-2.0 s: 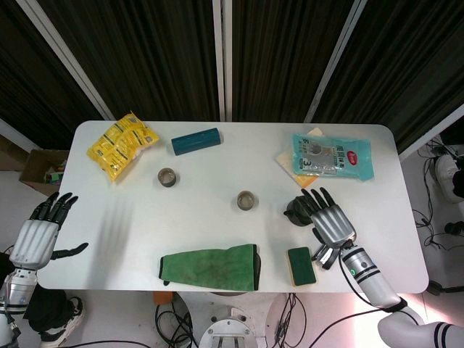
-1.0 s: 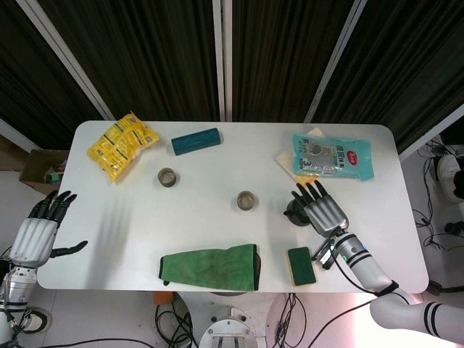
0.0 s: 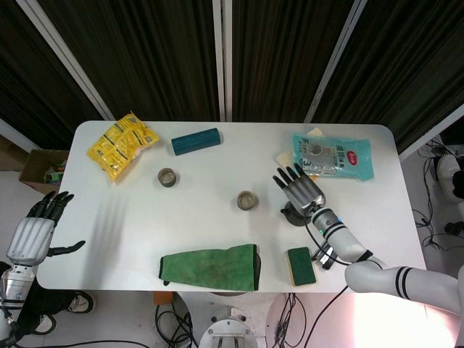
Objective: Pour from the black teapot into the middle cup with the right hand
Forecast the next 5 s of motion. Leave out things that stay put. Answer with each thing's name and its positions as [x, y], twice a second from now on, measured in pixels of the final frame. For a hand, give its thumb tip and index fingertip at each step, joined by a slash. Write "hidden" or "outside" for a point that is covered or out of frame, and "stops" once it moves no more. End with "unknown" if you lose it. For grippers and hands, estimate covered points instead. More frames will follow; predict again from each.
right robot hand: [289, 204]/[273, 177] [295, 204]/[279, 178] [300, 205]/[284, 180] [300, 206]/[290, 191] [299, 207]/[295, 197] [299, 208]/[298, 199] [298, 209]/[299, 200] stops

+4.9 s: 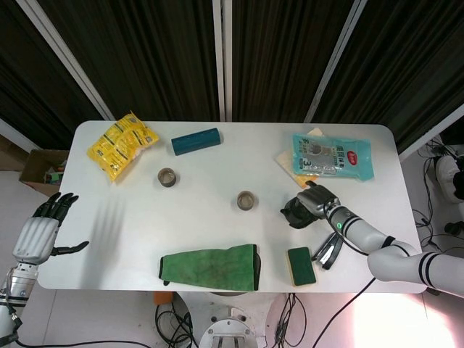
black teapot: [299, 212] [298, 216] [299, 207] [305, 204] [308, 202] [310, 201] [312, 200] [313, 194] [304, 191] [285, 184] [274, 183]
left robot hand: [88, 243]/[78, 196] [90, 242]/[80, 196] [91, 241]/[82, 196] [93, 242]/[85, 196] [95, 242]/[86, 196] [96, 242]/[87, 196] [97, 242]/[88, 196] [96, 242]/[88, 196] [94, 242]/[85, 196] [92, 241]/[82, 196] [92, 240]/[81, 195]
right robot hand: [297, 210]/[302, 202] [297, 210]/[300, 199] [297, 205]/[303, 196] [303, 202]/[308, 192] [305, 200]/[310, 190] [307, 200]/[312, 189] [309, 198]/[314, 189] [310, 194]/[313, 187] [301, 192]/[305, 184] [282, 186]/[282, 178] [271, 186]/[268, 178]

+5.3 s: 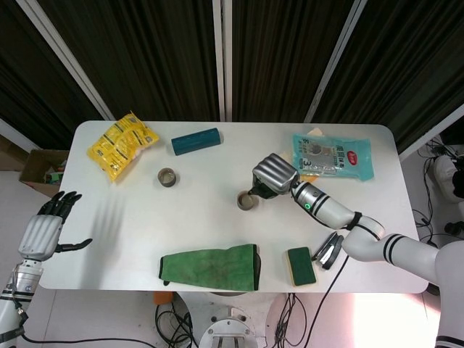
left robot hand: [91, 240]/[81, 195] [91, 240]/[80, 195] [89, 240]/[78, 195] [88, 241]/[76, 196] [87, 241]/[75, 196] stops

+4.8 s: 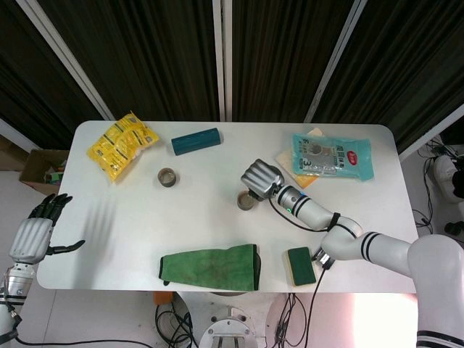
black teapot: [266, 181] [266, 181] [265, 181] [264, 181] [260, 181] [264, 178] [290, 186] [299, 197] [301, 202] stops
right robot hand: [257, 191]/[253, 181] [257, 191]/[252, 181] [256, 191]/[251, 181] [255, 191]/[251, 181] [254, 189]/[252, 177] [263, 178]/[265, 166] [289, 185]/[293, 175] [298, 196]/[302, 186] [299, 200]/[304, 190] stops

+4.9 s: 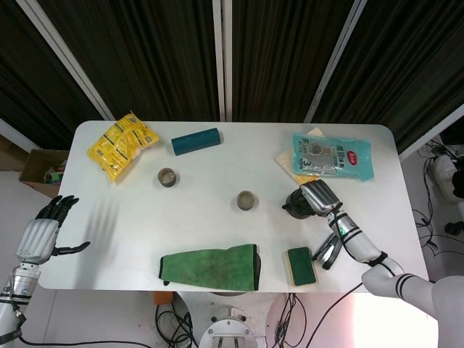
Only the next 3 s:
right robot hand: [299, 201]/[304, 191] [299, 203]/[306, 190] [292, 211]/[305, 189] [288, 211]/[302, 188] [292, 211]/[295, 175] [303, 214]/[303, 168] [314, 217]/[323, 170]

